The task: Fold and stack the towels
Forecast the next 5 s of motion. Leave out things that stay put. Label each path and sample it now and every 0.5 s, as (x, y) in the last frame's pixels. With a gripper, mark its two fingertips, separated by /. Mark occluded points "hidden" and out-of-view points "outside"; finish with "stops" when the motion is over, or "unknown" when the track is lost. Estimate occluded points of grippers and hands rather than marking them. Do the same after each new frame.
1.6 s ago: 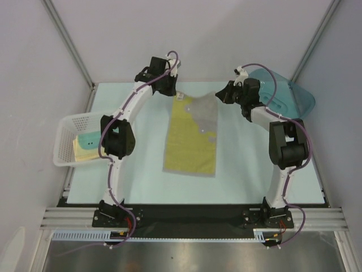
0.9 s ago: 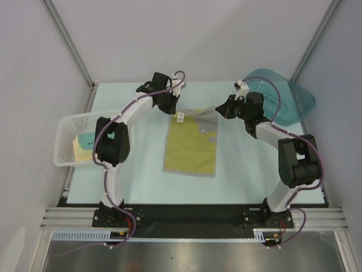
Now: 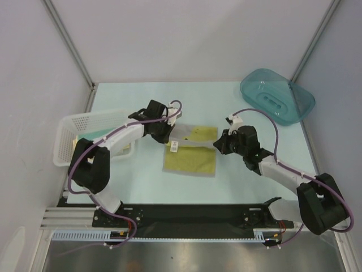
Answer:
robot's left gripper: (168, 142)/(168, 142) (166, 153)/(170, 156) (163, 154)/(172, 157) (164, 162)/(169, 162) (166, 156)/(174, 156) (169, 160)/(172, 160) (167, 160)/(170, 160) (166, 159)/(172, 158) (169, 160)/(172, 159) (170, 153)/(170, 153) (165, 164)/(165, 164)
robot's right gripper: (215, 144)/(215, 144) (218, 158)/(221, 158) (216, 159)/(219, 160) (221, 158)/(222, 159) (216, 158)/(220, 159) (215, 160)/(218, 161) (217, 160)/(217, 160) (218, 160)/(218, 160) (218, 161)/(218, 161) (218, 155)/(218, 155) (216, 169)/(216, 169)

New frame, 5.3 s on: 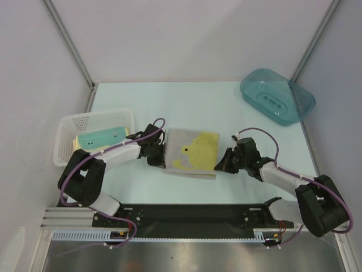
gray and yellow towel: (191, 154) (192, 155) (192, 156) (192, 158) stops
robot's left gripper: (165, 167)/(165, 167) (165, 168)/(165, 168) (164, 167)/(164, 167) (163, 170)/(163, 170) (163, 166)/(163, 166) (162, 174)/(162, 174) (156, 168)/(162, 168) (176, 144)/(182, 145) (175, 143)/(181, 144) (174, 143)/(180, 144) (173, 134)/(182, 135)
robot's right gripper: (215, 168)/(215, 168) (217, 173)/(217, 173) (212, 171)/(212, 171) (214, 179)/(214, 179) (212, 173)/(212, 173) (213, 183)/(213, 183) (216, 180)/(219, 182) (211, 165)/(211, 165) (218, 154)/(218, 155) (220, 148)/(220, 148) (222, 141)/(223, 141)

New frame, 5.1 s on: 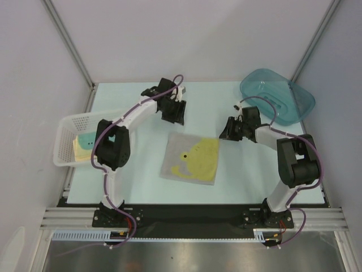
gray and yellow towel: (191, 159) (191, 159) (191, 159) (191, 159) (191, 159) (191, 157) (191, 154) (193, 150) (196, 145) stops
robot's left gripper: (174, 123)/(183, 124) (174, 127)/(180, 130) (170, 130)/(175, 133) (171, 130)/(174, 132) (170, 131)/(174, 134) (170, 130)/(175, 134) (173, 133)/(173, 133) (175, 123)/(175, 123) (176, 118)/(176, 118) (176, 118)/(176, 118) (173, 122)/(173, 122)
robot's right gripper: (220, 137)/(223, 138) (213, 134)/(218, 134) (215, 140)/(217, 140) (216, 140)/(217, 140) (216, 140)/(217, 140) (217, 140)/(218, 140) (218, 140)/(218, 140) (221, 133)/(221, 133) (224, 125)/(224, 125) (225, 126)/(225, 126) (222, 130)/(222, 130)

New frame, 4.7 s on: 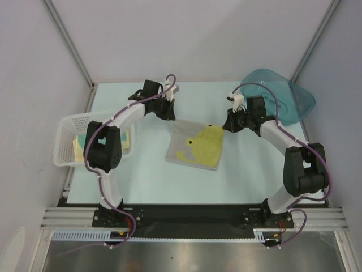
gray and yellow towel: (196, 145) (195, 149) (194, 152) (193, 154) (193, 155) stops
robot's left gripper: (175, 119)/(175, 119) (171, 128)/(171, 128) (169, 137)/(169, 137) (170, 147)/(170, 147) (169, 150)/(169, 150) (158, 145)/(164, 146) (171, 155)/(176, 155) (165, 147)/(171, 147) (162, 154)/(170, 154) (161, 150)/(172, 150) (165, 153)/(174, 153)
robot's right gripper: (224, 127)/(224, 127) (221, 136)/(221, 136) (219, 146)/(219, 146) (219, 157)/(219, 157) (218, 164)/(218, 164) (215, 169)/(219, 169) (209, 167)/(211, 167) (214, 157)/(216, 157) (221, 153)/(222, 153) (219, 148)/(221, 148) (209, 165)/(211, 166)

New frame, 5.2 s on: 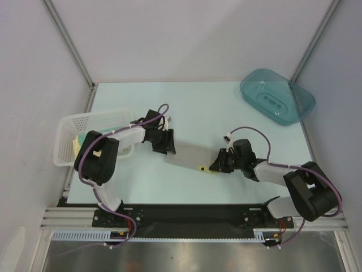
gray and yellow towel: (192, 157) (194, 158) (188, 154) (171, 147) (135, 140) (122, 138) (112, 139) (105, 141) stops
robot's left gripper: (167, 153)/(175, 153) (173, 154)/(178, 154) (172, 152)/(172, 152) (152, 133)/(152, 133) (111, 138)/(111, 138) (95, 138)/(95, 138) (88, 143)/(88, 143) (76, 139)/(84, 137) (100, 134)/(112, 128) (107, 139)/(119, 133) (157, 116)/(174, 120)
robot's right gripper: (210, 168)/(211, 168) (211, 169)/(212, 169) (207, 164)/(217, 164) (207, 160)/(220, 160) (206, 161)/(219, 161) (207, 161)/(220, 161) (210, 158)/(222, 158) (213, 154)/(225, 155) (213, 149)/(226, 150) (213, 147)/(227, 148) (223, 135)/(240, 137)

